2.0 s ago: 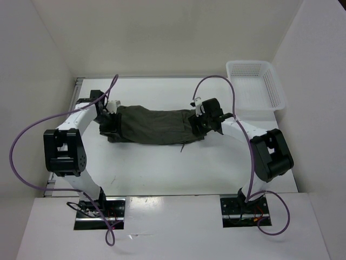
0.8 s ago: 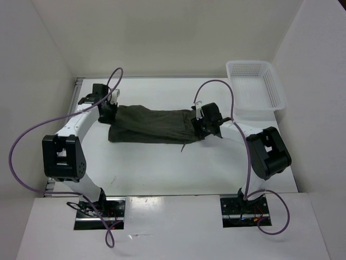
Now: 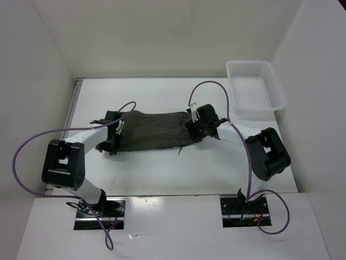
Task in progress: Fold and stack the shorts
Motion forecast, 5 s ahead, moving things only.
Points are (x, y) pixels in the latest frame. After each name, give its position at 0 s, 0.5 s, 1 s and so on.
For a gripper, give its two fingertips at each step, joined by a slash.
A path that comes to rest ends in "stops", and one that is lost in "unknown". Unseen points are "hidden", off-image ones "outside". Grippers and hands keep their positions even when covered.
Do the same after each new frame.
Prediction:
dark olive shorts: (152, 131) (152, 131) (152, 131) (152, 131) (152, 131) (152, 124) (152, 119) (152, 119) (151, 121) (149, 120) (166, 119)
robot's left gripper: (102, 151)/(112, 154) (96, 114)/(108, 114) (104, 120)/(115, 119) (109, 117)/(115, 116) (115, 119)/(115, 119) (112, 106)/(112, 106) (111, 97)/(111, 97) (103, 103)/(113, 101) (105, 119)/(115, 117) (110, 120)/(114, 119) (132, 122)/(132, 122)
robot's right gripper: (191, 137)/(201, 131) (184, 109)/(194, 105) (185, 114)/(196, 112) (186, 112)/(197, 111) (187, 115)/(196, 113) (194, 113)/(194, 113) (194, 112)/(194, 111) (187, 114)/(199, 113) (189, 123)/(201, 125) (190, 127)/(193, 127) (201, 119)/(202, 119)

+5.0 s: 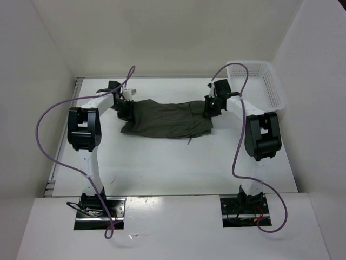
dark olive shorts: (168, 119) (195, 110) (182, 112) (177, 115) (169, 113) (167, 111) (167, 111) (166, 111) stops
robot's left gripper: (134, 122)/(135, 122) (161, 117)/(161, 118) (163, 118)/(163, 118) (163, 117)/(163, 117) (153, 113)/(155, 114) (138, 107)/(147, 108) (125, 93)/(138, 95) (140, 102)/(150, 104) (139, 102)/(151, 103) (130, 89)/(142, 90) (145, 98)/(157, 101)
robot's right gripper: (204, 116)/(205, 116) (225, 97)/(226, 97) (189, 96)/(190, 96) (168, 108)/(169, 108) (150, 111)/(160, 106) (160, 105)/(162, 104) (170, 114)/(171, 113) (159, 117)/(159, 117) (150, 121)/(151, 121) (149, 109)/(155, 104) (177, 124)/(188, 121)

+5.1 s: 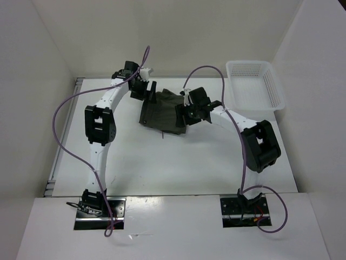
dark olive shorts: (164, 112) (164, 112) (165, 110) (168, 106) (169, 108) (169, 108) (169, 108) (169, 108) (170, 108) stops
robot's left gripper: (144, 100)/(156, 102) (148, 105)/(154, 106) (153, 98)/(153, 99) (158, 86)/(159, 86) (147, 97)/(155, 99) (134, 96)/(147, 98) (143, 115)/(154, 118) (146, 117)/(156, 119) (149, 116)/(157, 118) (154, 119)/(154, 119) (152, 121)/(152, 121)
robot's right gripper: (176, 125)/(187, 122) (175, 133)/(185, 132) (182, 131)/(182, 131) (184, 127)/(185, 127) (182, 129)/(189, 126) (188, 127)/(197, 121) (201, 113)/(211, 108) (190, 95)/(199, 95) (185, 97)/(194, 98) (188, 98)/(190, 98) (186, 93)/(189, 93)

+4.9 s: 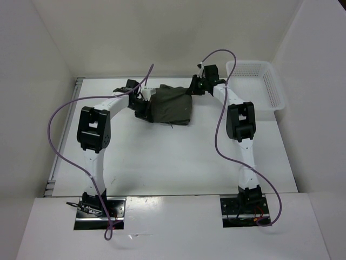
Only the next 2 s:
robot's left gripper: (152, 122)/(152, 122) (145, 121)/(154, 123) (124, 98)/(139, 102) (95, 105)/(113, 108) (93, 103)/(112, 106)
robot's right gripper: (187, 93)/(188, 93) (182, 91)/(194, 92) (198, 75)/(214, 72) (230, 91)/(249, 88) (236, 94)/(256, 91)

